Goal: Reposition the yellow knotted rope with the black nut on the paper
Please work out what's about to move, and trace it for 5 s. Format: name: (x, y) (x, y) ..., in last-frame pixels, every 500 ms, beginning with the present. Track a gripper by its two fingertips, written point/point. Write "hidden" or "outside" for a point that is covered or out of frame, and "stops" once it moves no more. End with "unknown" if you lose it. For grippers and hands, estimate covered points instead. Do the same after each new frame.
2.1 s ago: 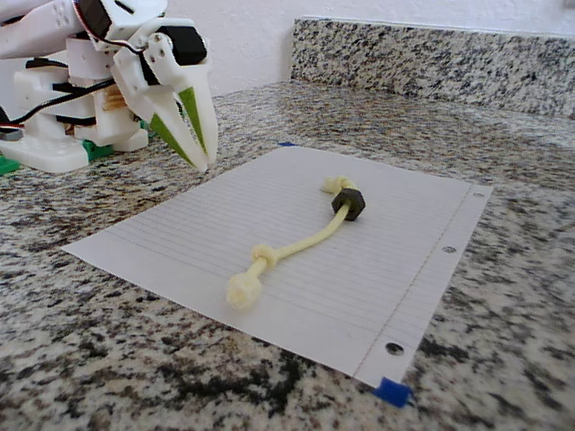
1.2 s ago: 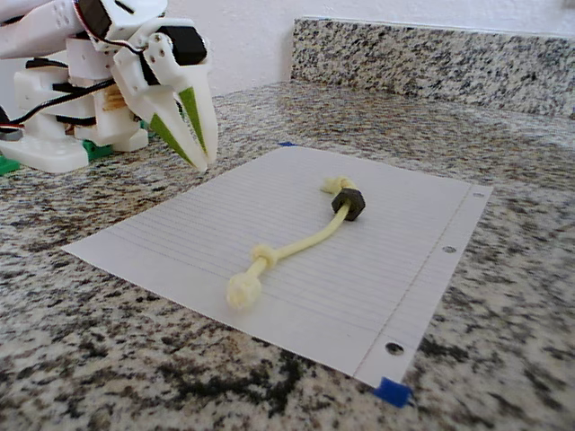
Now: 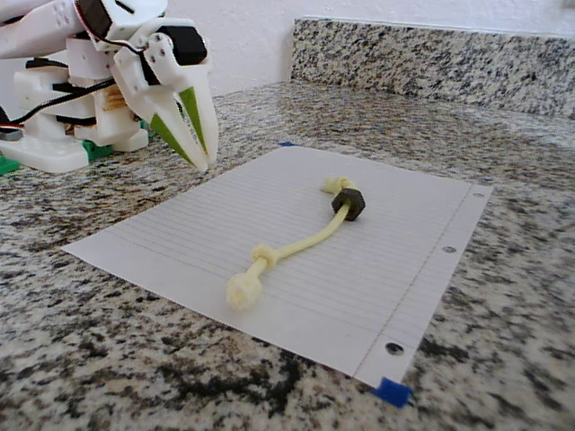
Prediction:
yellow knotted rope: (295, 244) (295, 244) (295, 244) (295, 244) (295, 244) (295, 244) (295, 244) (297, 246) (304, 249) (316, 240) (344, 180)
black hex nut: (349, 204) (349, 204) (349, 204) (349, 204) (349, 204) (349, 204) (349, 204) (347, 204) (345, 204) (341, 207) (334, 219)
white and green gripper: (203, 171)/(212, 163) (208, 171)/(226, 159) (230, 162)/(257, 149) (263, 156)/(295, 145) (295, 165)/(328, 154) (327, 174)/(360, 163) (329, 188)/(360, 177) (331, 196)/(359, 187) (332, 196)/(356, 188) (339, 175)/(361, 168) (370, 74)/(398, 58)

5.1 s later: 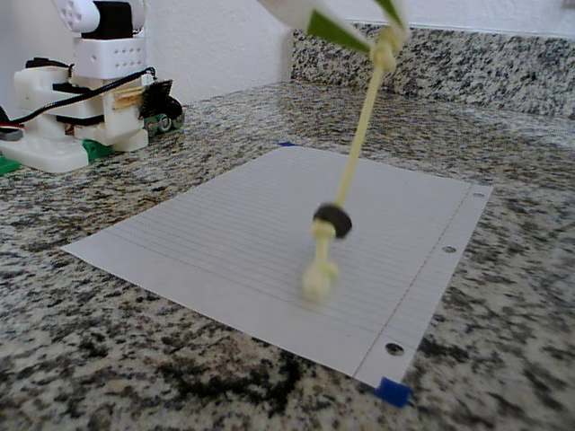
yellow knotted rope: (349, 168) (343, 94) (291, 121) (228, 173) (222, 199) (255, 206) (268, 209) stops
black hex nut: (332, 221) (338, 125) (281, 154) (207, 213) (195, 230) (225, 219) (236, 215) stops
white and green gripper: (376, 54)/(405, 36) outside outside (252, 101)/(280, 87) (266, 106)/(295, 85) (289, 114)/(320, 81) (282, 130)/(317, 99) (254, 150)/(296, 130) (228, 179)/(276, 167) (204, 222)/(259, 213) (193, 249)/(247, 242)

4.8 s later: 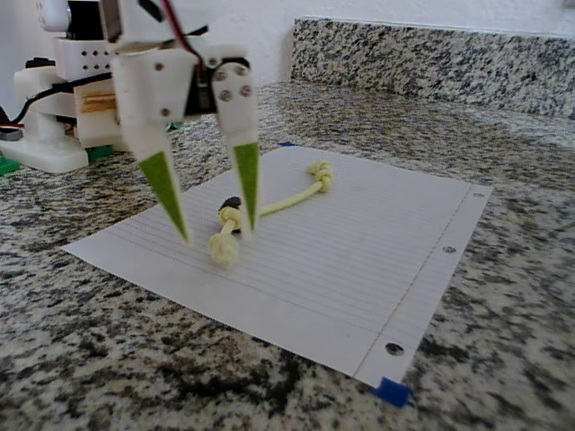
yellow knotted rope: (268, 209) (267, 209) (266, 209) (248, 193) (205, 152) (220, 153) (236, 154) (252, 154) (249, 170) (247, 186) (246, 192)
black hex nut: (236, 215) (236, 215) (236, 215) (239, 222) (245, 240) (244, 228) (243, 216) (242, 205) (247, 205) (251, 205) (253, 206)
white and green gripper: (190, 247)/(249, 240) (196, 251)/(243, 245) (201, 255)/(237, 251) (186, 214)/(217, 205) (141, 103)/(174, 83) (189, 85)/(212, 68) (236, 66)/(250, 53) (284, 48)/(288, 39) (286, 78)/(293, 68) (288, 107)/(297, 97) (266, 136)/(275, 126)

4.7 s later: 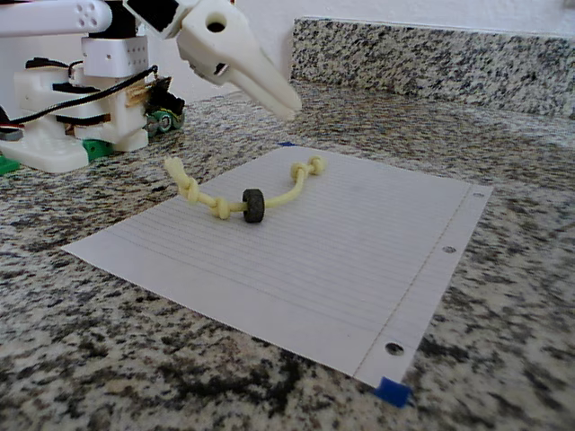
white and green gripper: (289, 119)/(298, 109) (250, 146)/(259, 137) (211, 173)/(220, 166) (199, 175)/(207, 169) (205, 161)/(213, 154) (211, 147)/(219, 140) (215, 149)/(222, 143) (216, 158)/(222, 153) (214, 162)/(219, 158) (212, 166)/(217, 162) (210, 168)/(216, 163)

